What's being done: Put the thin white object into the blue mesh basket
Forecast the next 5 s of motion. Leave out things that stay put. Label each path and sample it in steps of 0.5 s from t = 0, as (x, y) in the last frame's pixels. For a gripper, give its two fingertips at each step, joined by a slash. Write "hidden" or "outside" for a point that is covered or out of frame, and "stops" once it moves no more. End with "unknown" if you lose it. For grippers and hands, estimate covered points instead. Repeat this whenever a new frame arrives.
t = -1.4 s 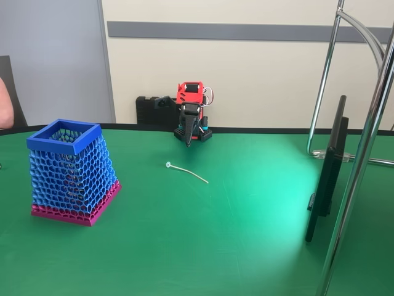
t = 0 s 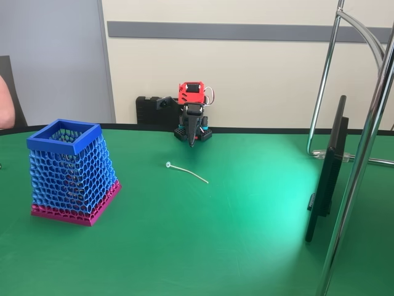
thin white wick with round tab: (187, 171) (187, 171) (187, 171) (187, 171) (187, 171) (187, 171) (187, 171) (187, 170) (187, 165) (163, 142) (110, 96)
gripper: (191, 148)/(191, 148) (191, 149)/(191, 149) (187, 148)/(187, 148) (176, 148)/(176, 148) (173, 154)/(171, 154) (173, 163)/(171, 165) (174, 166)/(171, 168) (172, 168)/(170, 169) (172, 167)/(172, 167) (150, 144)/(149, 144) (83, 77)/(83, 76)

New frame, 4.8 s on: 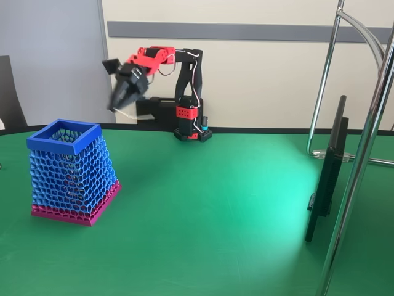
thin white wick with round tab: (131, 115) (86, 75) (58, 88) (61, 121) (75, 142) (84, 141) (92, 127) hidden hidden hidden hidden
gripper: (113, 112)/(112, 112) (68, 58)/(68, 57) (46, 59)/(47, 59) (50, 95)/(50, 95) (67, 122)/(68, 123) (90, 122)/(93, 123) (109, 114)/(114, 114) (87, 107)/(90, 108) (96, 106)/(96, 106) (139, 113)/(139, 113) (169, 131)/(169, 131)

